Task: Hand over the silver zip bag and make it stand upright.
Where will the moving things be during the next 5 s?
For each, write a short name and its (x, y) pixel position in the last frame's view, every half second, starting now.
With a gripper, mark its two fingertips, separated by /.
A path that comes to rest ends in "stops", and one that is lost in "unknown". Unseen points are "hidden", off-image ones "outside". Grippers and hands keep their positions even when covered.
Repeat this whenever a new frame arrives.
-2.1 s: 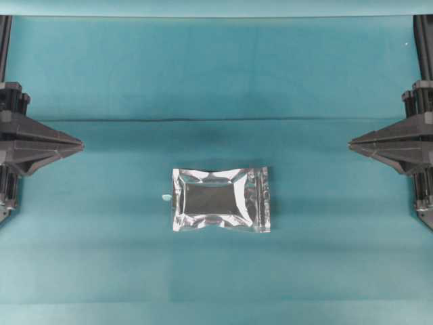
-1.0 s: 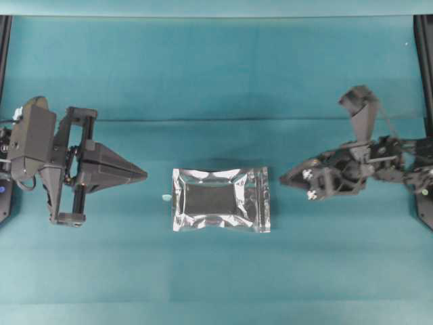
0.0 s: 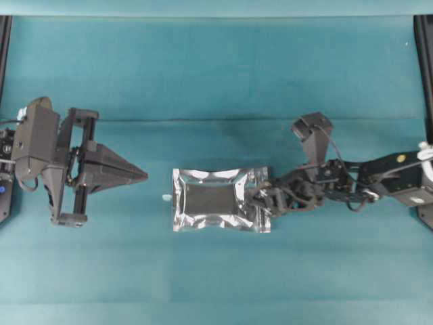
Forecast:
silver zip bag: (221, 200) (216, 200) (213, 202) (214, 200) (219, 198) (230, 189) (234, 178) (228, 181) (226, 185) (224, 181) (221, 181)
robot's left gripper: (150, 176)/(150, 176) (149, 175)/(149, 175) (149, 175)/(149, 175) (149, 174)/(149, 174) (147, 169)/(147, 170) (147, 169)/(147, 169) (143, 169)/(143, 169) (128, 165)/(128, 165) (127, 164)/(127, 164) (127, 155)/(127, 157) (131, 141)/(133, 189)
robot's right gripper: (245, 198)/(271, 187) (231, 198)/(257, 189) (248, 196)/(250, 195) (249, 190)/(249, 190) (247, 186)/(247, 186) (246, 164)/(246, 164) (242, 162)/(242, 162) (222, 166)/(222, 166) (219, 172)/(219, 172) (217, 168)/(217, 168) (214, 171)/(214, 171)

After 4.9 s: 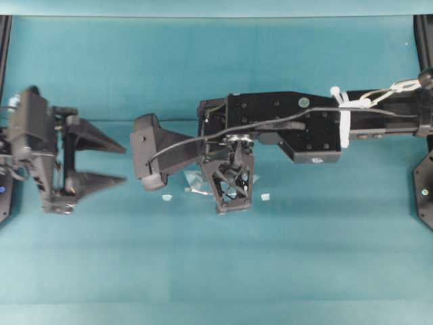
robot's left gripper: (129, 143)/(130, 184) (154, 147)/(157, 192) (190, 156)/(194, 199) (220, 160)/(225, 203) (222, 162)/(227, 204) (224, 172)/(226, 195) (223, 178)/(224, 190) stops
robot's right gripper: (214, 170)/(214, 170) (214, 172)/(214, 172) (213, 173)/(213, 173) (211, 173)/(211, 173) (213, 173)/(213, 173) (212, 173)/(212, 173) (212, 173)/(212, 173) (214, 179)/(211, 165) (232, 198)/(224, 145) (252, 192)/(249, 136) (275, 190)/(273, 133)

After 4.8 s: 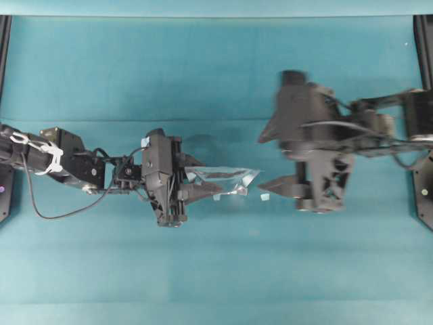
robot's right gripper: (262, 190)/(261, 134) (283, 188)/(283, 133) (299, 189)/(298, 135) (310, 190)/(309, 136) stops

